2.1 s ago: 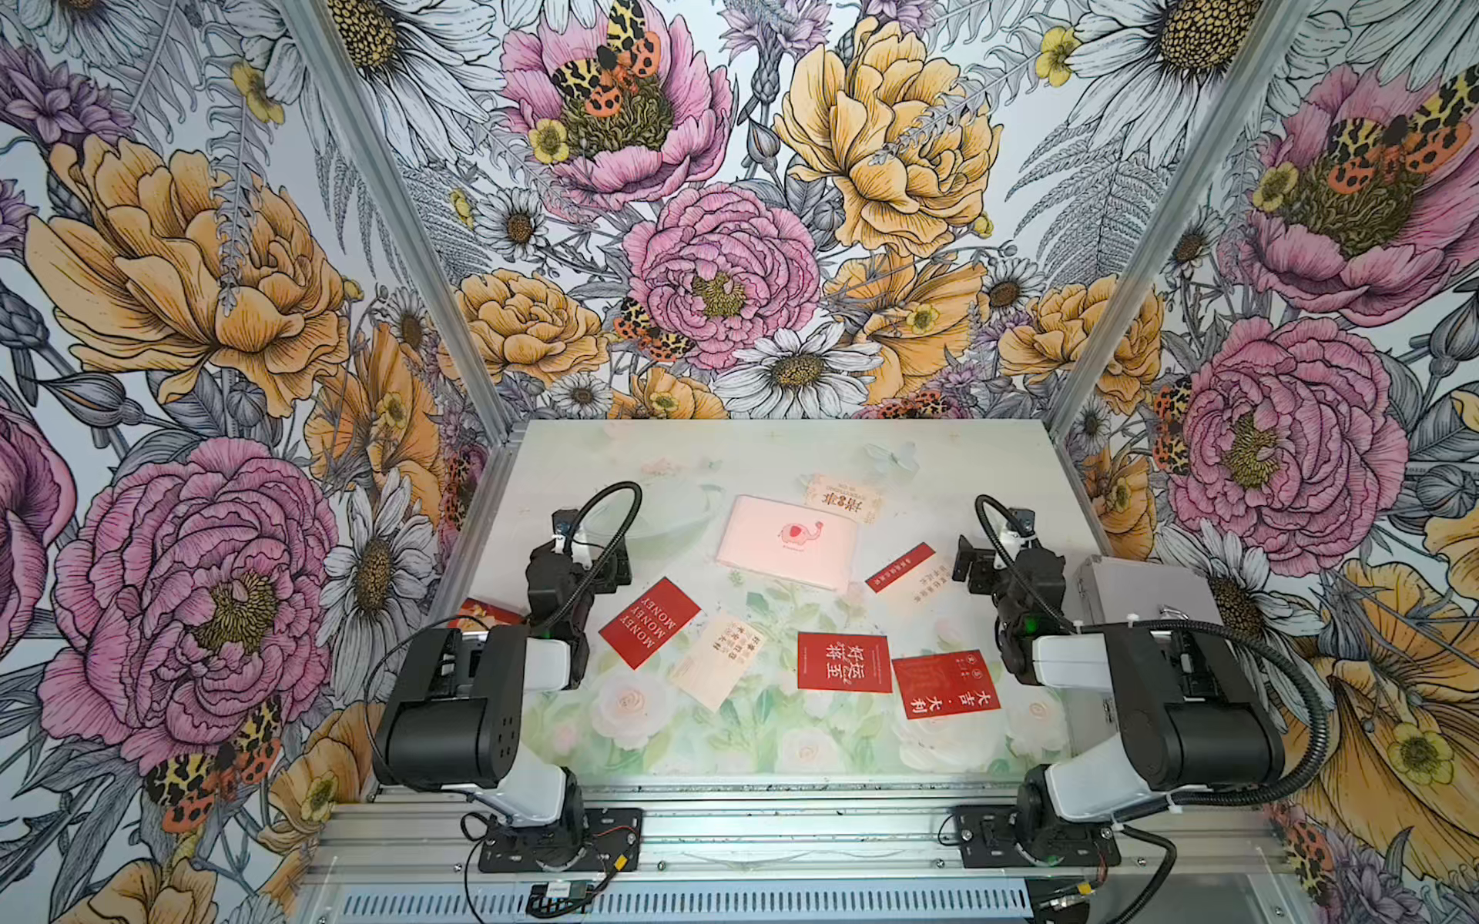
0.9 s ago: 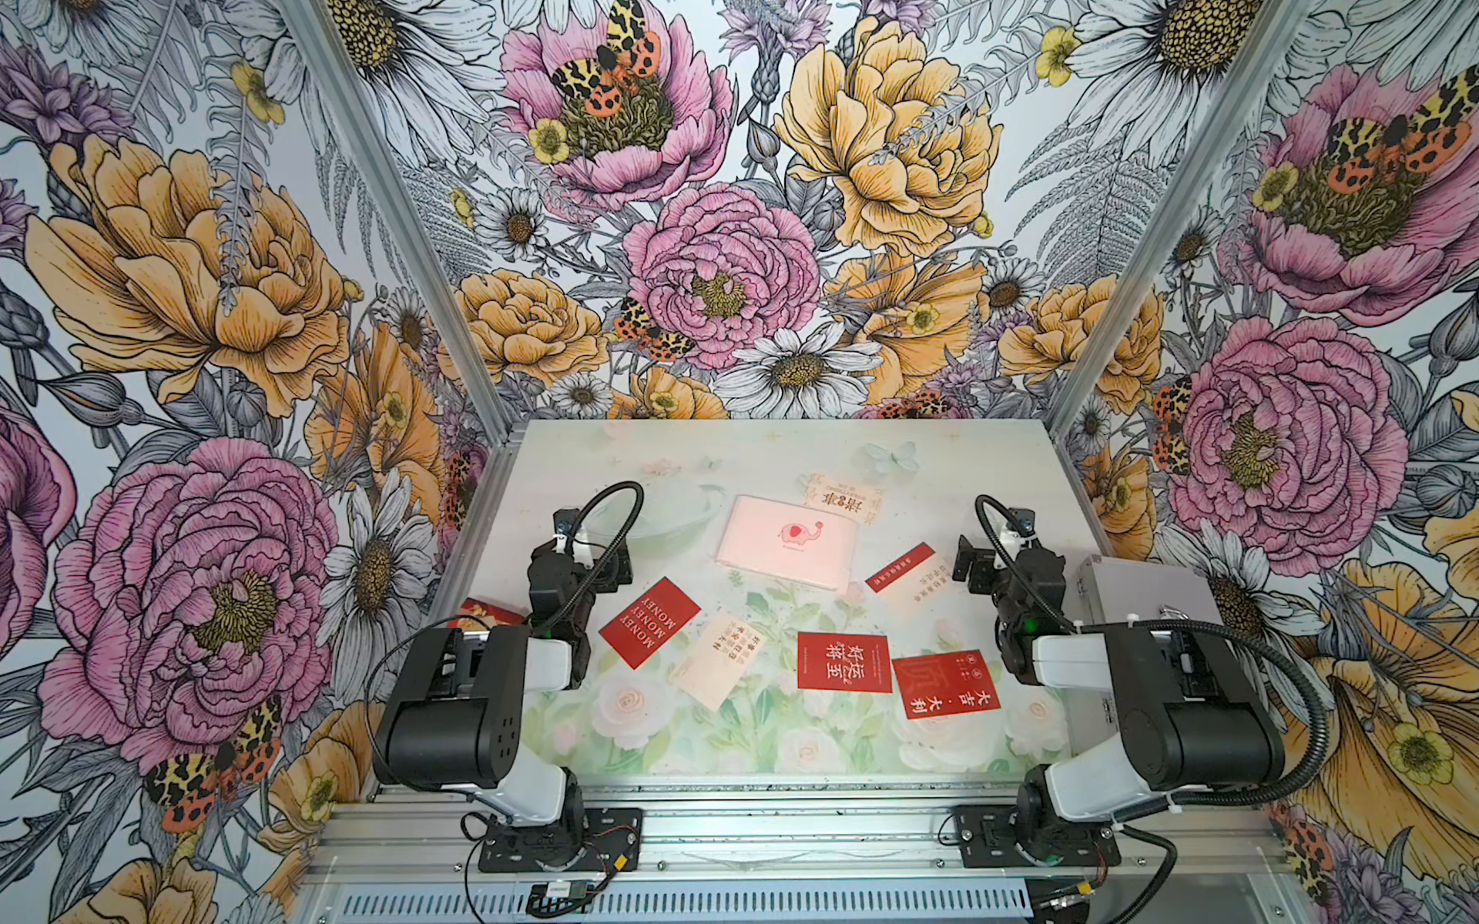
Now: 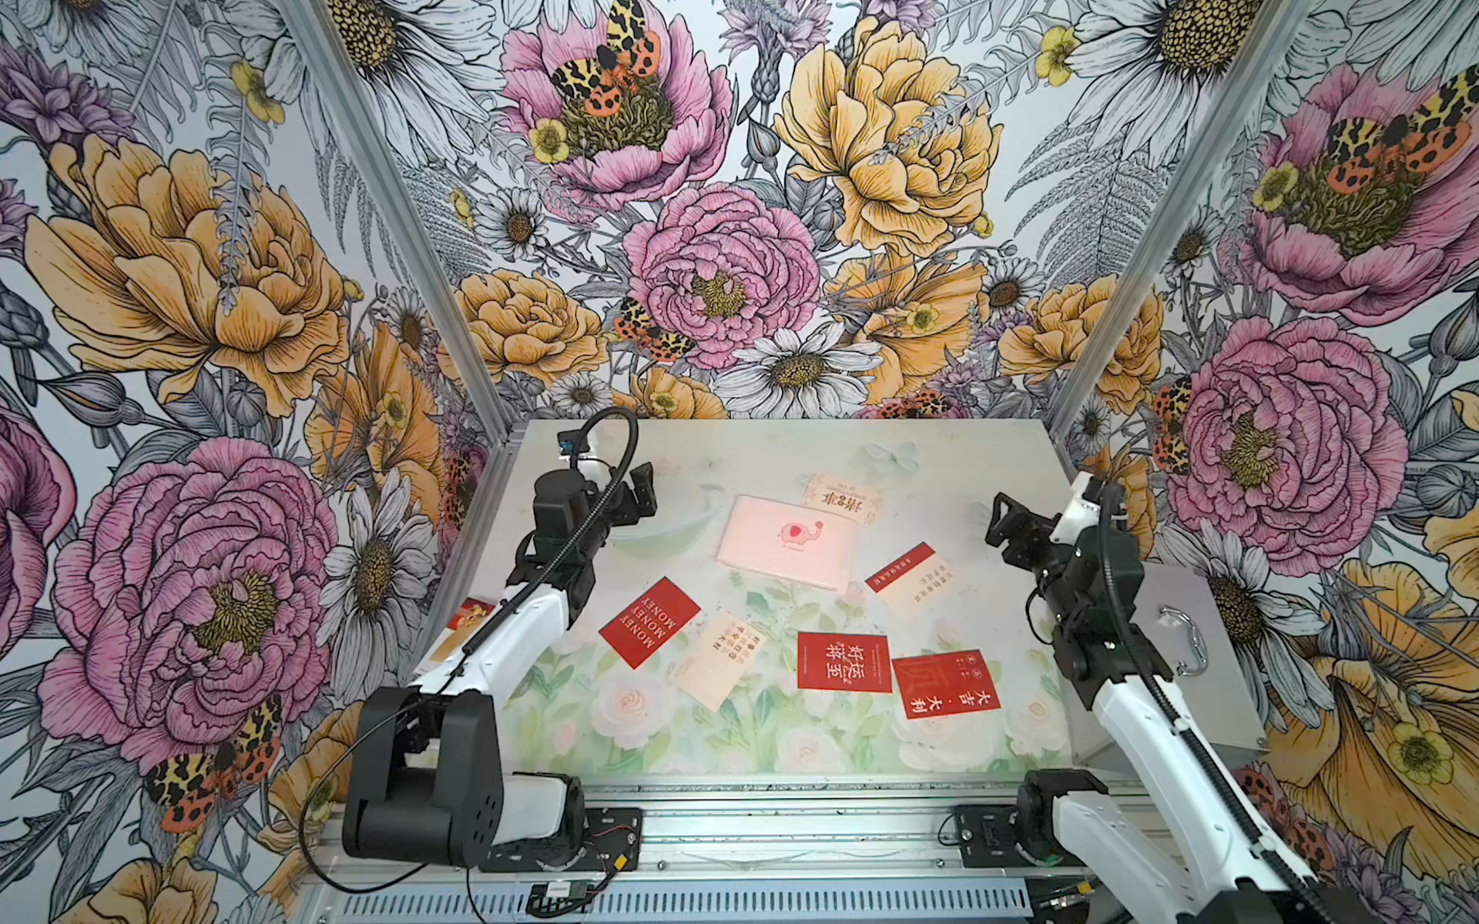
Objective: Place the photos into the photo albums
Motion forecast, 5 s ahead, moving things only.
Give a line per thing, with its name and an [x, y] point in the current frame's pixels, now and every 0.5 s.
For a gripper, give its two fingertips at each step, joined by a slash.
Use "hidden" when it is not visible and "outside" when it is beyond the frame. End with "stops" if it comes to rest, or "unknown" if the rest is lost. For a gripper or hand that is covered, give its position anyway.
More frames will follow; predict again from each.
left gripper: [645, 464]/[654, 506] [682, 490]/[679, 524] [711, 505]/[712, 533] [740, 520]/[745, 542] [758, 545]/[763, 561] [739, 541]/[746, 557] [749, 545]/[753, 559] [754, 549]/[757, 561] [753, 550]/[755, 562] [749, 550]/[752, 563] [720, 526]/[714, 543]
right gripper: [998, 497]/[989, 538] [850, 541]/[857, 568] [838, 537]/[840, 561] [826, 533]/[824, 554] [820, 531]/[816, 550] [839, 531]/[832, 552] [827, 534]/[820, 552] [839, 518]/[828, 541] [837, 517]/[825, 539] [833, 519]/[819, 540] [789, 491]/[796, 512]

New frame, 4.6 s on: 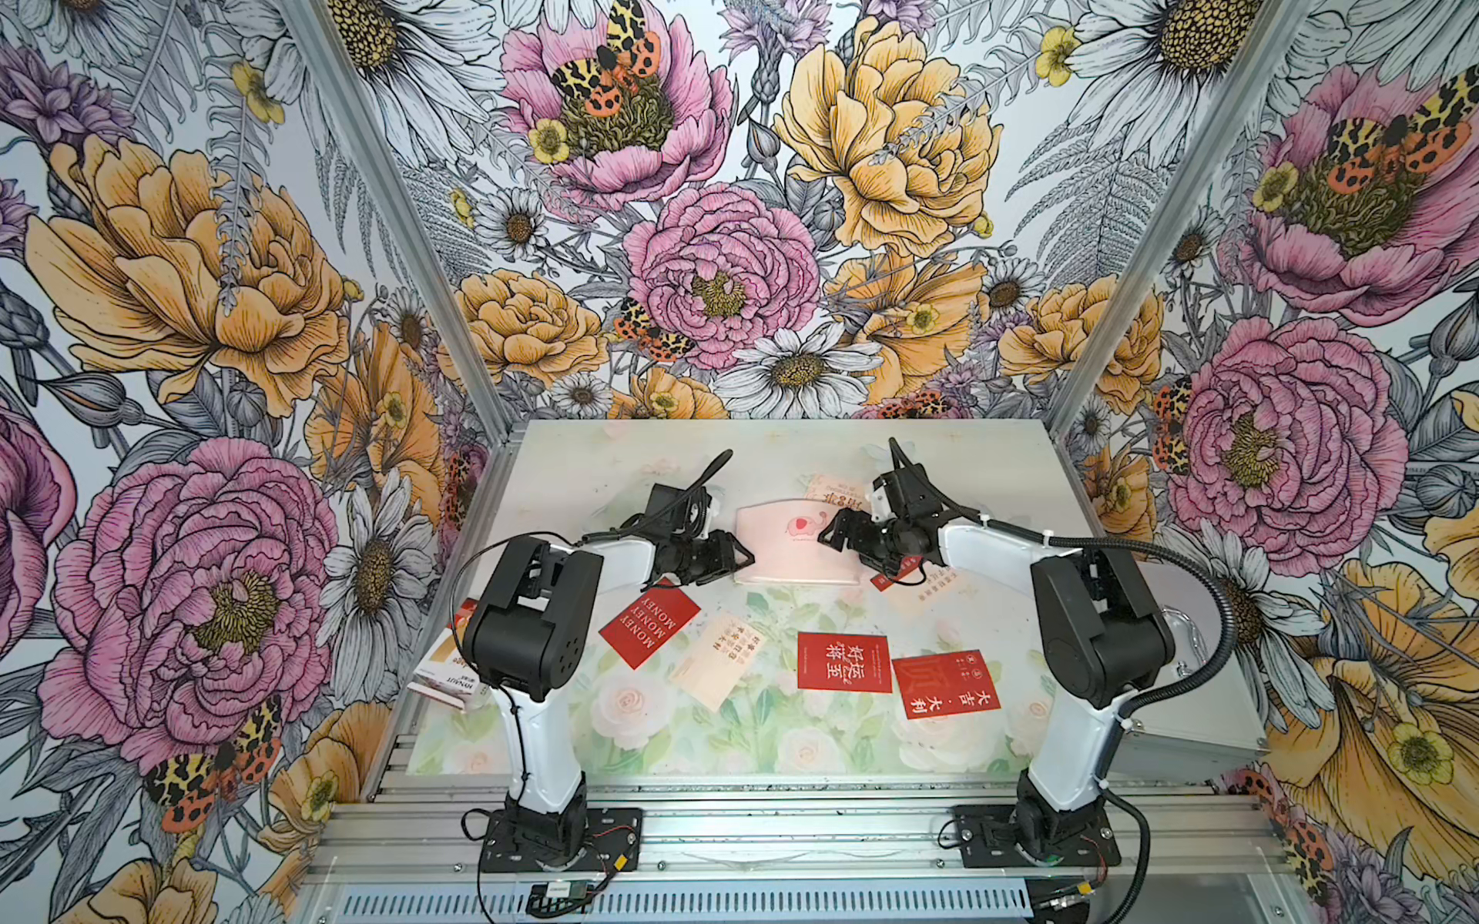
pink photo album: [797, 541] [787, 536] [771, 532] [751, 532] [738, 539] [726, 546] stops
left gripper: [749, 550]/[751, 564] [713, 519]/[705, 538] [649, 498]/[634, 523] [593, 494]/[575, 525] [608, 498]/[591, 527] [623, 503]/[607, 529] [636, 517]/[619, 542] [642, 531]/[625, 554] [641, 537]/[624, 560] [644, 545]/[627, 568] [648, 550]/[629, 573]
right gripper: [832, 520]/[818, 541] [779, 484]/[791, 504] [709, 465]/[738, 485] [655, 476]/[684, 493] [656, 493]/[684, 509] [658, 509]/[684, 524] [699, 509]/[723, 524] [789, 526]/[809, 541] [796, 529]/[816, 540] [783, 530]/[806, 541] [763, 530]/[786, 541]

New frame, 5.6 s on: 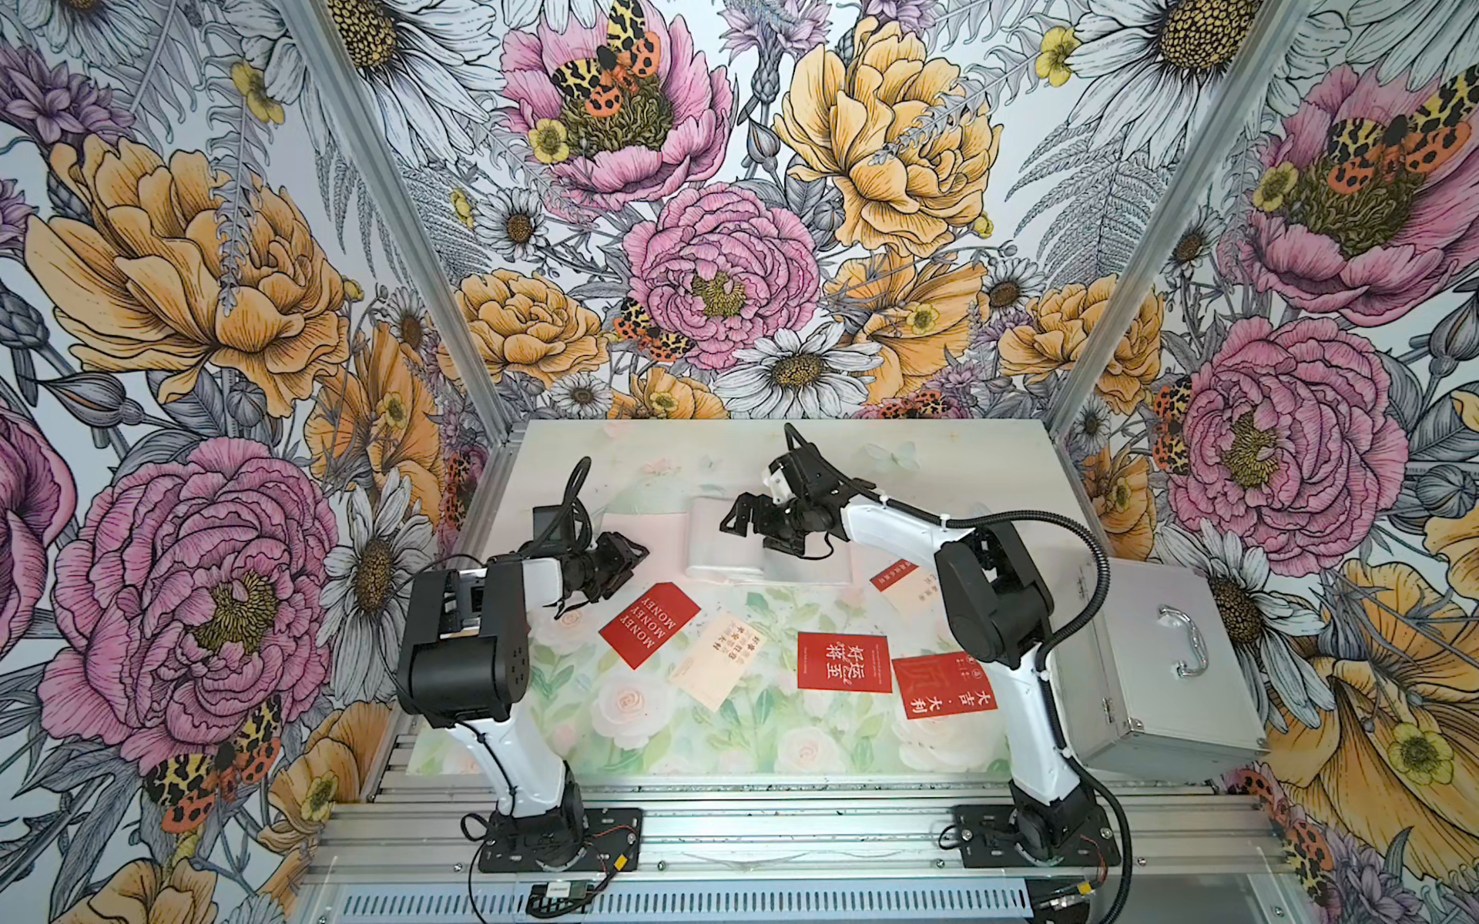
left gripper: [649, 550]/[631, 573] [638, 547]/[624, 568] [569, 515]/[555, 538] [640, 566]/[623, 588] [698, 619]/[673, 642] [697, 655]/[671, 678] [697, 685]/[670, 708] [702, 681]/[676, 704] [710, 670]/[685, 695] stops
right gripper: [721, 527]/[746, 534] [663, 504]/[691, 515] [645, 513]/[677, 524] [692, 559]/[722, 567] [733, 601]/[760, 605] [730, 607]/[754, 610] [728, 614]/[749, 616] [722, 620]/[743, 620] stops

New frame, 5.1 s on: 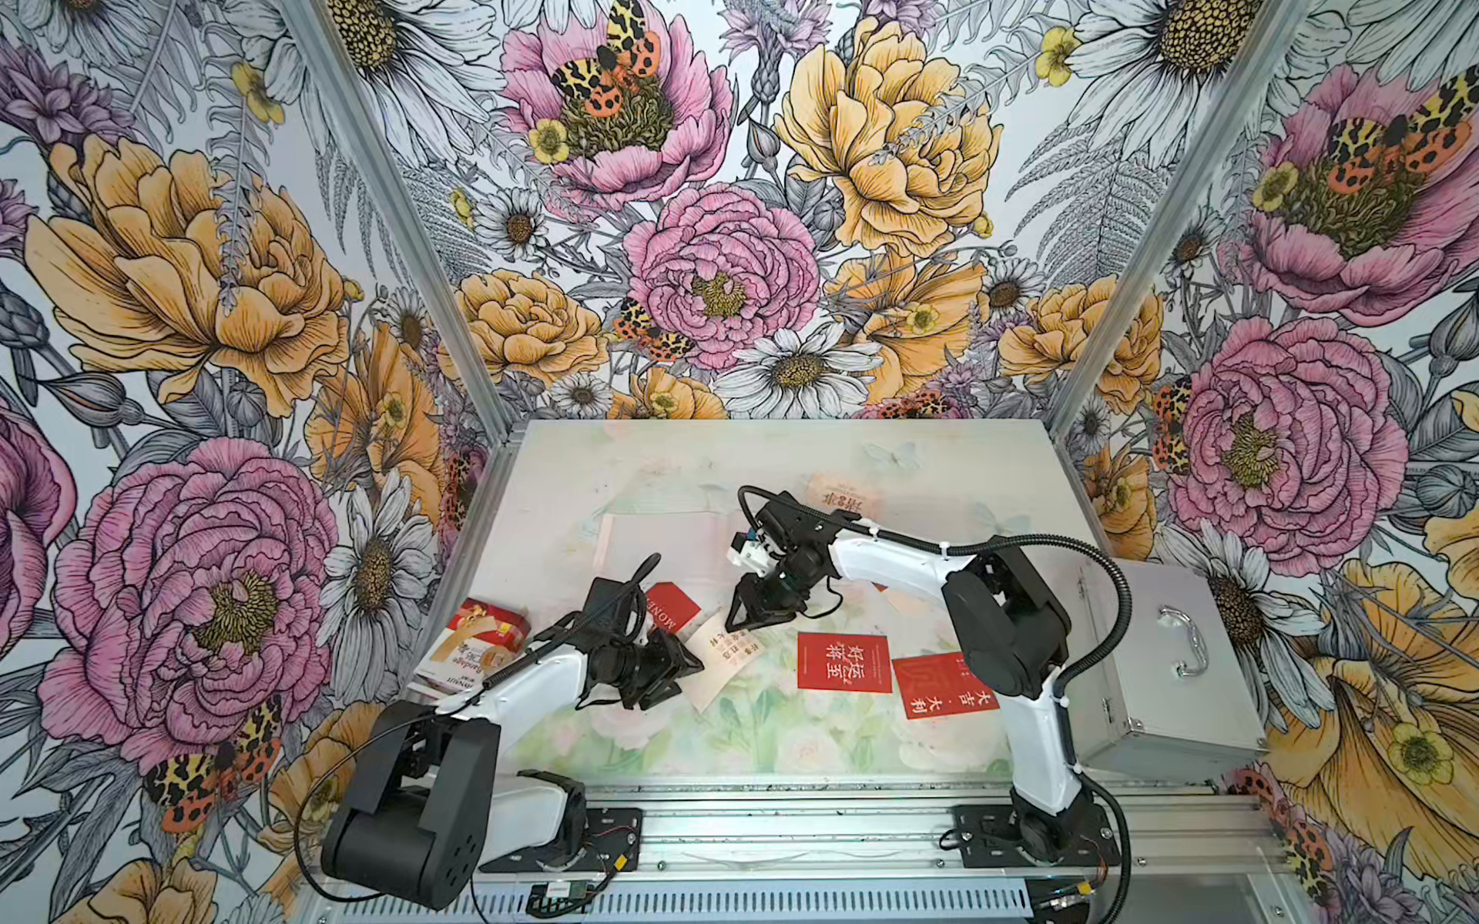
cream card with red characters: [719, 656] [716, 654] [716, 654] [714, 656] [714, 656] [716, 654] [751, 584] [753, 529] [756, 520] [753, 526] [748, 532]
left gripper: [703, 665]/[679, 688] [703, 665]/[679, 688] [703, 665]/[679, 688] [703, 665]/[679, 688] [701, 664]/[678, 687] [696, 656]/[673, 681] [640, 594]/[619, 619] [636, 513]/[617, 538] [652, 487]/[633, 508] [649, 510]/[629, 531] [645, 524]/[625, 545]
right gripper: [726, 624]/[739, 626] [726, 614]/[735, 619] [726, 615]/[735, 620] [729, 619]/[736, 624] [734, 621]/[741, 626] [742, 621]/[749, 626] [776, 557]/[781, 564] [781, 511]/[786, 517] [783, 506]/[788, 513] [783, 513]/[788, 520] [780, 521]/[785, 528]

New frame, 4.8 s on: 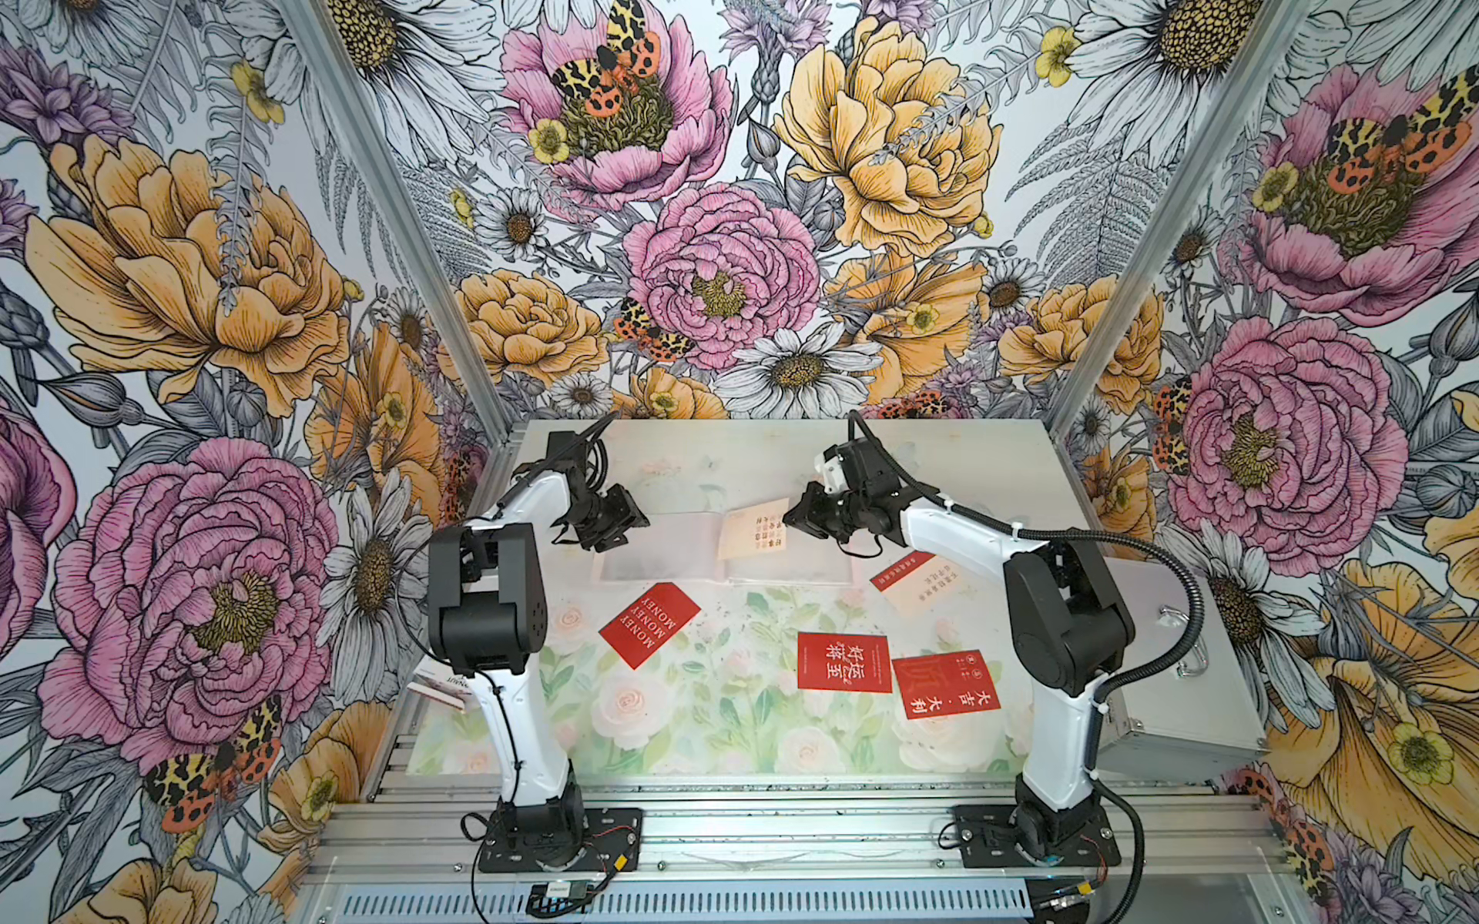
cream card with red characters: [751, 529] [744, 534] [735, 540] [713, 544] [691, 535] [678, 534] [676, 535] [675, 537] [674, 539] [671, 541] [659, 545]
right gripper: [783, 517]/[788, 524] [776, 525]/[781, 532] [769, 531]/[773, 537] [749, 534]/[753, 541] [726, 524]/[731, 531] [715, 524]/[719, 531] [719, 523]/[724, 532] [723, 523]/[730, 533] [721, 524]/[728, 534] [712, 527]/[719, 537] [702, 532]/[709, 541]

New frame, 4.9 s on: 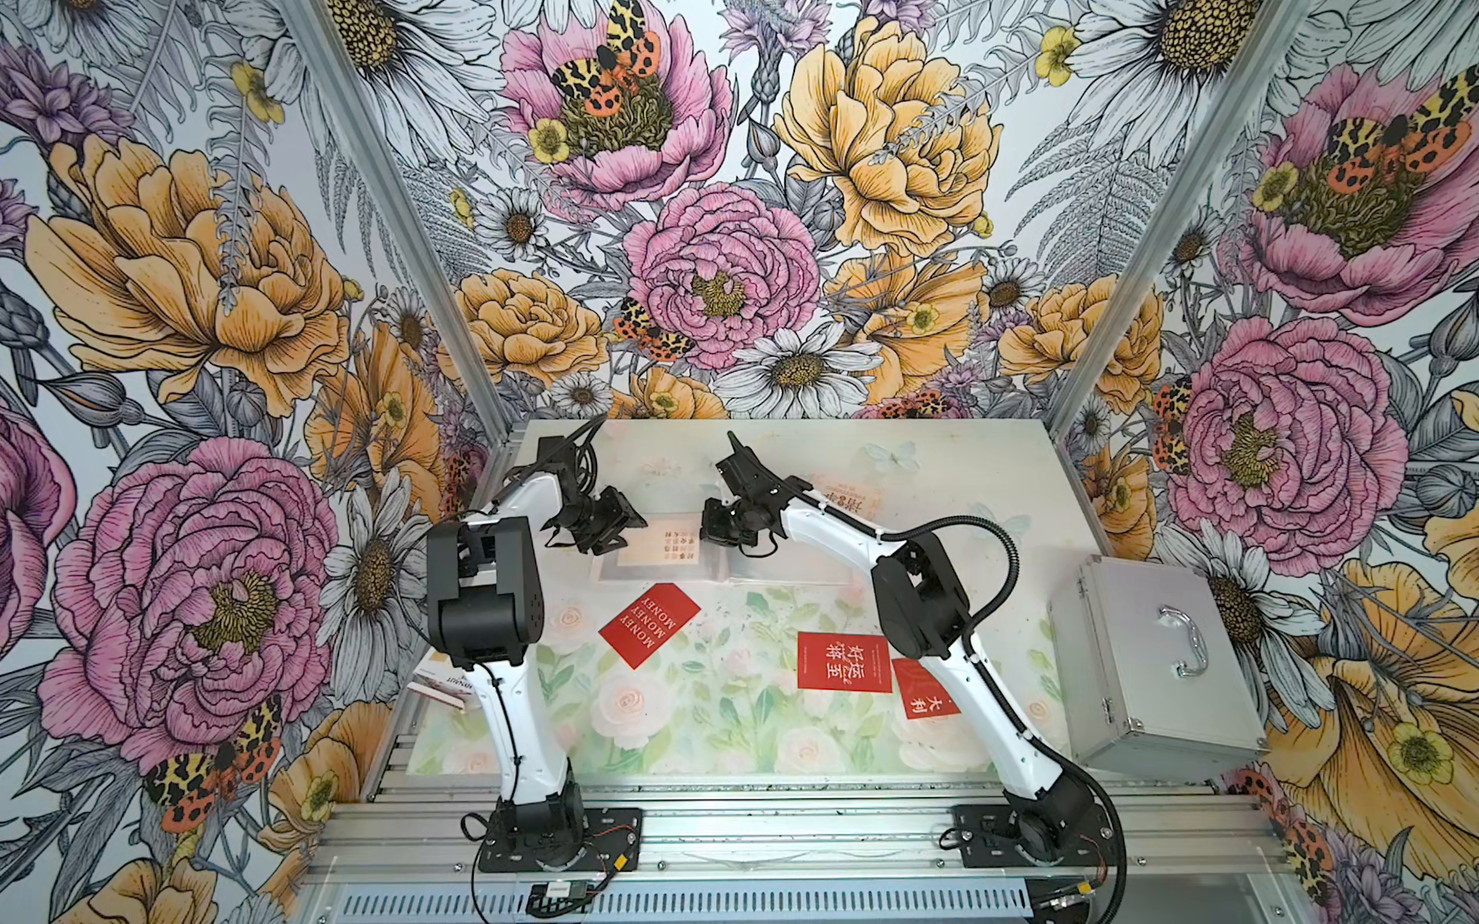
red MONEY card: [649, 621] [649, 621] [649, 621] [649, 621] [657, 634] [685, 657] [698, 665] stops
left gripper: [647, 522]/[626, 545] [647, 522]/[626, 545] [640, 527]/[617, 547] [657, 569]/[619, 590] [668, 600]/[621, 617] [699, 615]/[651, 632] [699, 618]/[662, 641] [661, 640]/[642, 668] [661, 651]/[642, 684] [661, 663]/[642, 693] [670, 672]/[649, 698]
right gripper: [700, 531]/[707, 541] [716, 534]/[723, 543] [742, 561]/[749, 571] [759, 581]/[766, 590] [772, 590]/[779, 599] [773, 594]/[780, 603] [760, 604]/[768, 613] [730, 619]/[742, 626] [733, 628]/[749, 633] stops

